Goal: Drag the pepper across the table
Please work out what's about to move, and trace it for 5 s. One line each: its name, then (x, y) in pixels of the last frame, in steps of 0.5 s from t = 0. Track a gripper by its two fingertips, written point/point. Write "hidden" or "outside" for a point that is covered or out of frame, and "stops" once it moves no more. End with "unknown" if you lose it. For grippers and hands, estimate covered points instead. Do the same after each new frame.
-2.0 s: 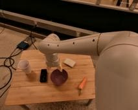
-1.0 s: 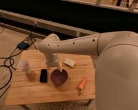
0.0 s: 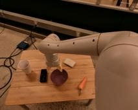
robot's right gripper: (48, 72)/(62, 71) (48, 72)/(62, 71) (48, 72)/(62, 71) (56, 72)/(69, 71) (64, 75)/(77, 76) (67, 78)/(81, 80) (70, 84)/(83, 85) (74, 87)/(87, 89) (75, 88)/(88, 90) stops

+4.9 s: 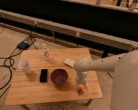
orange pepper: (82, 85) (82, 85) (82, 85) (82, 85) (82, 85) (82, 86) (84, 91) hidden hidden hidden hidden
robot's right gripper: (75, 88)/(88, 90) (75, 89)/(88, 91) (75, 91)/(88, 93) (73, 91)/(86, 93) (76, 92)/(84, 93) (80, 93)/(81, 93) (81, 98)/(82, 98) (86, 108)/(87, 108) outside outside outside

